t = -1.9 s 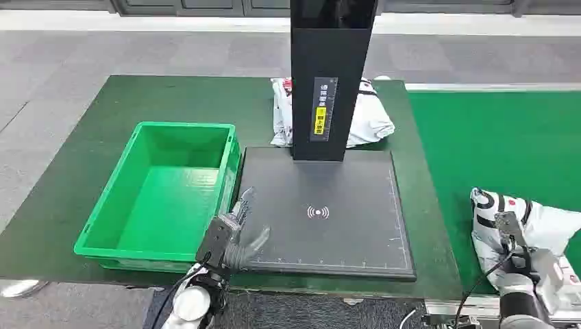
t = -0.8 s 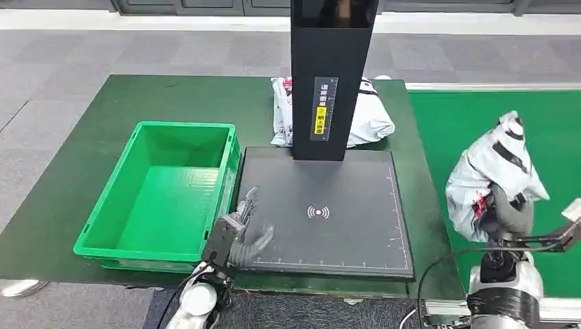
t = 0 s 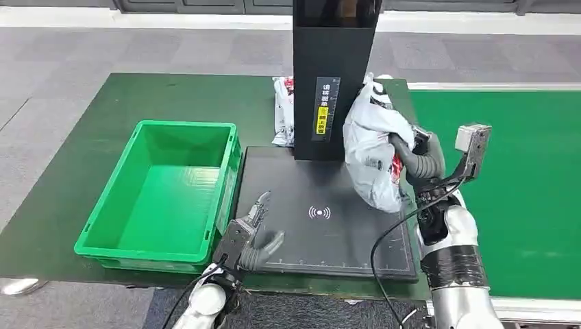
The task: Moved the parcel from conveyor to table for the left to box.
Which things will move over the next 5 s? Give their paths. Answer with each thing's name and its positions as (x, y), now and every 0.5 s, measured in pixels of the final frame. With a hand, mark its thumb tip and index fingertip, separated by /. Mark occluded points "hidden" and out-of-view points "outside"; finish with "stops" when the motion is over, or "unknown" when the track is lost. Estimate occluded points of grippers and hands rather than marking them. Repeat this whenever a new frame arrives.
white plastic mailer parcel: (377, 145) (290, 182) (287, 180) (290, 183) (291, 185) (288, 185) (285, 185) (281, 177) (278, 170) (282, 174) (285, 197)
white plastic mailer parcel: hidden hidden hidden hidden hidden hidden (578, 204) (576, 207) (573, 210) (571, 213) (569, 217)
left robot hand: (281, 234)/(270, 192) (276, 229)/(258, 194) (275, 227)/(255, 195) (273, 229)/(253, 193) (277, 229)/(261, 192) (292, 223)/(283, 194) (307, 218)/(306, 195) (297, 204)/(292, 185) (288, 183)/(281, 162) (292, 149)/(284, 109) (314, 171)/(312, 134)
right robot hand: (392, 136)/(416, 131) (283, 181)/(296, 164) (271, 202)/(272, 169) (325, 188)/(352, 132) (369, 186)/(410, 119) (396, 200)/(438, 143) (423, 214)/(465, 167) (423, 216)/(463, 171) (423, 218)/(462, 174) (425, 218)/(464, 174) (428, 221)/(465, 175)

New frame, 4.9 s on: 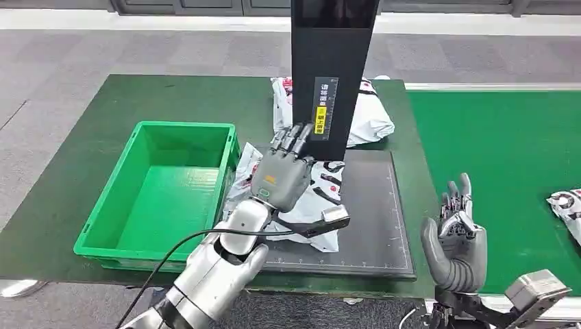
white plastic mailer parcel: (285, 196) (285, 199) (281, 198) (274, 197) (266, 181) (248, 162) (162, 144) (120, 147) (138, 163) (170, 181) (184, 189)
white plastic mailer parcel: (569, 216) (568, 219) (565, 223) (562, 228) (560, 231) (558, 233) (554, 236) (551, 237) (547, 238) (542, 238) (537, 238)
left robot hand: (313, 162)/(310, 125) (315, 206)/(320, 172) (313, 214)/(316, 181) (304, 209)/(306, 184) (278, 176)/(273, 154) (241, 138)/(229, 118) (150, 114)/(131, 98) (107, 114)/(86, 101) (146, 134)/(118, 112) (194, 145)/(171, 115) (212, 140)/(198, 112)
right robot hand: (428, 220)/(465, 175) (428, 223)/(465, 177) (425, 224)/(461, 177) (426, 223)/(462, 176) (437, 221)/(477, 182) (451, 220)/(495, 189) (456, 224)/(499, 196) (456, 226)/(499, 199) (452, 226)/(494, 200) stops

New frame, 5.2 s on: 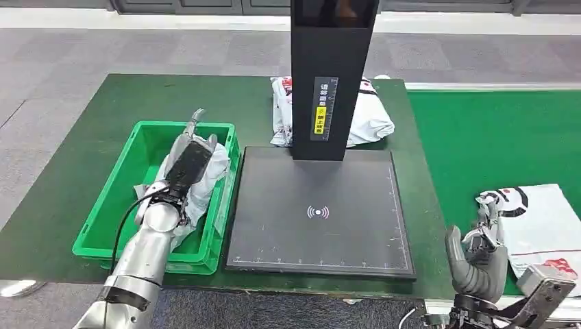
white plastic mailer parcel: (535, 238) (528, 239) (522, 239) (515, 239) (510, 238) (501, 236) (489, 233) (468, 212) (442, 180) (416, 147) (316, 150)
left robot hand: (214, 136)/(202, 110) (206, 162)/(190, 127) (208, 204)/(189, 161) (213, 204)/(195, 162) (216, 205)/(199, 163) (216, 207)/(200, 165) (215, 210)/(198, 169) (215, 211)/(198, 170) (215, 211)/(197, 169) (216, 210)/(196, 168) (229, 206)/(210, 170)
right robot hand: (453, 227)/(492, 202) (473, 222)/(519, 204) (545, 250)/(574, 229) (538, 248)/(569, 231) (514, 252)/(540, 236) (491, 250)/(512, 233) (476, 243)/(497, 226) (454, 223)/(476, 208) (427, 195)/(451, 183) (400, 167)/(427, 158) (313, 159)/(340, 153)

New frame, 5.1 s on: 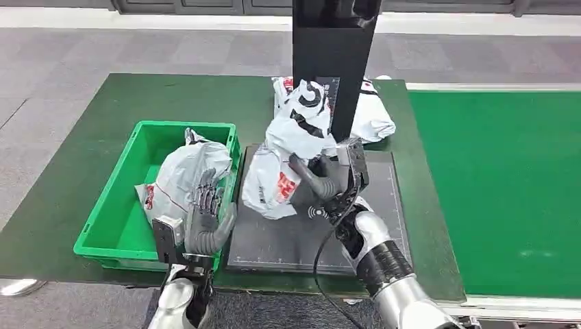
white plastic mailer parcel: (292, 153) (278, 125) (284, 117) (336, 97) (438, 110) (405, 155) (374, 202) (372, 201) (369, 200) stops
white plastic mailer parcel: hidden hidden hidden hidden (578, 196) (576, 201) (573, 206) (571, 212) (569, 216) (566, 221) (563, 225)
left robot hand: (232, 204)/(213, 170) (272, 223)/(264, 205) (296, 220)/(288, 196) (289, 207)/(280, 181) (250, 174)/(226, 138) (230, 166)/(199, 130) (224, 166)/(194, 131) (224, 167)/(192, 130) (227, 169)/(196, 131) stops
right robot hand: (292, 159)/(320, 153) (280, 148)/(283, 134) (283, 144)/(288, 128) (311, 139)/(330, 111) (362, 158)/(410, 119) (356, 182)/(398, 141) (367, 190)/(396, 161) (356, 209)/(374, 192) (356, 208)/(367, 193) (356, 207)/(360, 194) (355, 206)/(359, 193)

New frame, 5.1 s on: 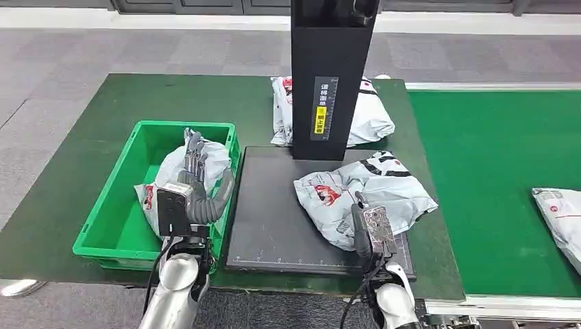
white plastic mailer parcel: (563, 226) (561, 230) (558, 234) (555, 237) (552, 240) (548, 243) (544, 243) (540, 244) (536, 244) (530, 244) (525, 244)

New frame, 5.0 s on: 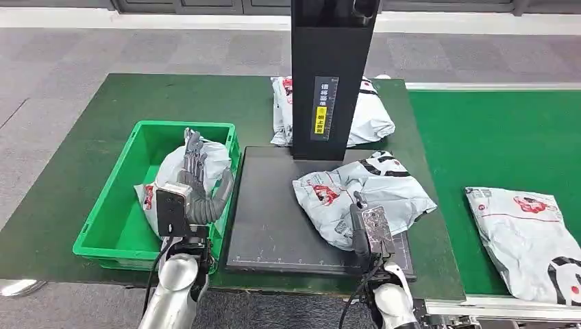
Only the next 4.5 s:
white plastic mailer parcel: (364, 198) (364, 198) (349, 194) (340, 192) (340, 192) (340, 192) (340, 192) (340, 192) (332, 190) (315, 194)
white plastic mailer parcel: (525, 244) (519, 244) (513, 244) (507, 244) (501, 244) (495, 244) stops
left robot hand: (229, 170)/(198, 134) (229, 170)/(198, 134) (224, 172)/(193, 133) (223, 174)/(191, 134) (242, 186)/(222, 141) (288, 203)/(288, 152) (320, 206)/(323, 164) (327, 209)/(332, 183) (314, 214)/(320, 193) (300, 210)/(304, 191)
right robot hand: (353, 205)/(358, 193) (353, 205)/(358, 193) (348, 202)/(350, 183) (345, 198)/(345, 176) (354, 196)/(355, 170) (390, 196)/(398, 163) (431, 199)/(450, 161) (442, 195)/(464, 155) (440, 182)/(456, 141) (435, 180)/(449, 140)

